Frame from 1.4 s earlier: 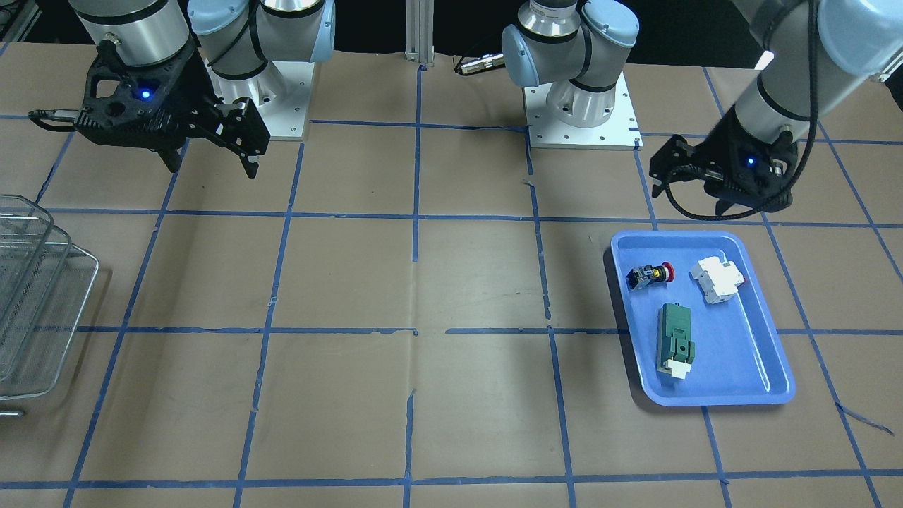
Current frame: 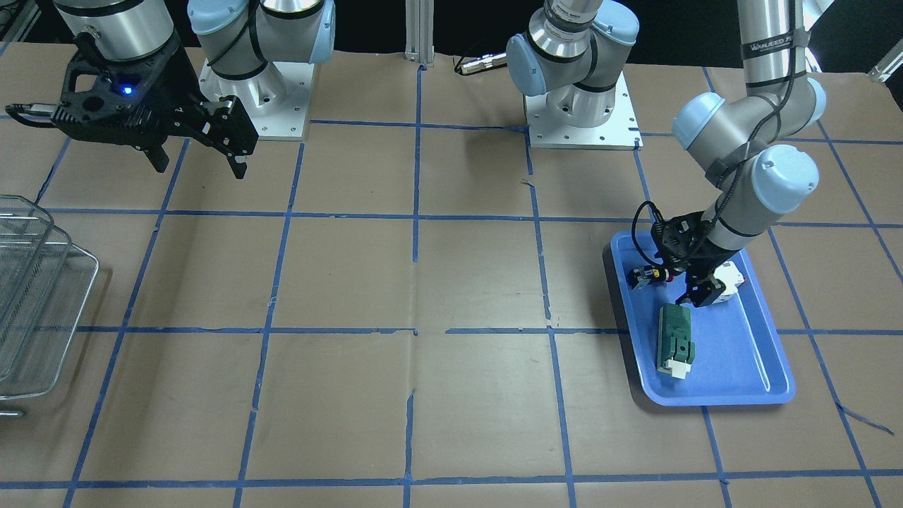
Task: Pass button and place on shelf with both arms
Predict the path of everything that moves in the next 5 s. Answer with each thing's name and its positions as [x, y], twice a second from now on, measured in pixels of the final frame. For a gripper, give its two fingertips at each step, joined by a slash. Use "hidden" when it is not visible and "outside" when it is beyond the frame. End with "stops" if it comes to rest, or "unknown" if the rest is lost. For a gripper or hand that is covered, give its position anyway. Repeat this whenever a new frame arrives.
red push button: [652, 275] [652, 275] [652, 275] [653, 276] [659, 277] [651, 267] [589, 242] [511, 214] [433, 185] [396, 171] [379, 167]
robot's left gripper: [676, 301]/[657, 260] [667, 300]/[648, 261] [666, 297]/[651, 264] [664, 295]/[650, 266] [666, 289]/[659, 274] [662, 281]/[656, 263] [531, 231]/[526, 212] [447, 201]/[440, 183] [425, 192]/[421, 173] [406, 184]/[404, 166] [387, 180]/[384, 161]
robot's right gripper: [239, 174]/[167, 167] [239, 173]/[167, 167] [240, 170]/[168, 164] [240, 166]/[167, 161] [234, 167]/[160, 161] [167, 180]/[91, 168] [33, 182]/outside [49, 189]/outside [138, 187]/[104, 205] [197, 178]/[179, 208] [283, 158]/[266, 194]

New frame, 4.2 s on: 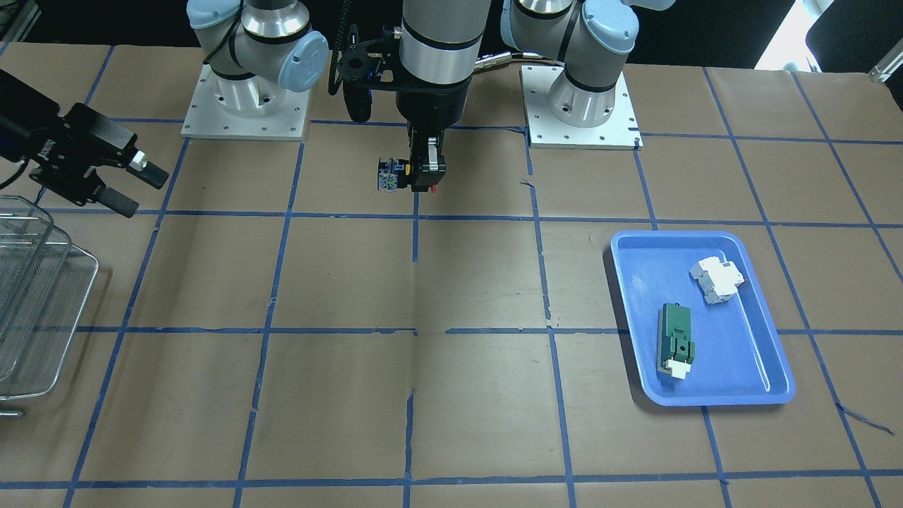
red push button: [406, 175] [390, 169] [373, 167] [368, 166] [366, 165] [365, 165] [363, 166] [360, 168] [332, 176] [214, 201] [100, 216]
robot's left gripper: [418, 188]/[415, 170] [400, 182]/[397, 163] [381, 180]/[377, 161] [376, 178]/[371, 159] [376, 177]/[371, 158] [376, 177]/[371, 158] [376, 178]/[372, 159] [381, 185]/[370, 146] [399, 189]/[382, 138] [492, 195]/[462, 139] [620, 181]/[567, 135]
robot's right gripper: [161, 184]/[132, 210] [220, 171]/[205, 203] [306, 154]/[288, 189] [325, 148]/[310, 185] [354, 137]/[338, 177] [360, 140]/[346, 175] [361, 151]/[353, 169] [359, 151]/[351, 170] [329, 165]/[317, 183] [220, 186]/[196, 200] [104, 205]/[68, 212]

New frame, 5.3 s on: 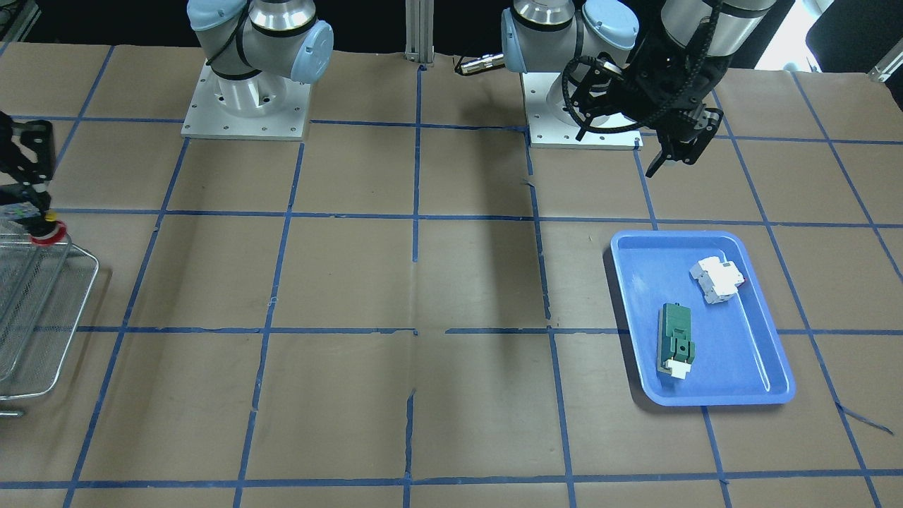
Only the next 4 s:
robot's left gripper: [644, 172]/[582, 139] [647, 162]/[580, 146] [654, 174]/[586, 168] stops
robot's right gripper: [49, 206]/[10, 211] outside outside outside outside outside outside [39, 193]/outside [202, 187]/[122, 185]

